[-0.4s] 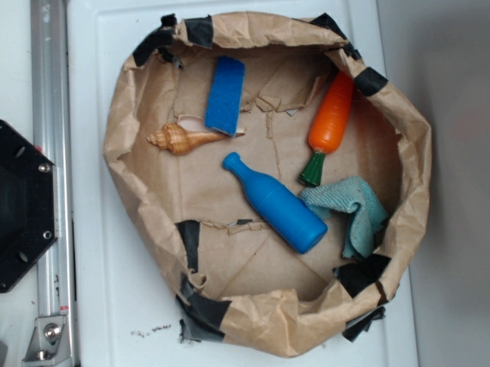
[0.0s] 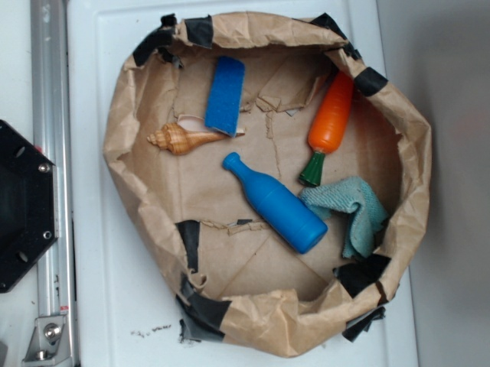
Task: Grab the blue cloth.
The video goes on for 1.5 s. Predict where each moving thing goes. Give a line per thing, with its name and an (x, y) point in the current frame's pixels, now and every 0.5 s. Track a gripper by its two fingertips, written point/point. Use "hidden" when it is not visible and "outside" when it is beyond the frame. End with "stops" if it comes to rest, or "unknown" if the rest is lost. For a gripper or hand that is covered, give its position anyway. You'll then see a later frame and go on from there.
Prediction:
blue plastic bottle: (279, 206) (279, 206) (281, 203) (267, 201)
black robot gripper: outside (289, 170)/(291, 288) (329, 153)/(331, 264) (328, 148)/(327, 255)

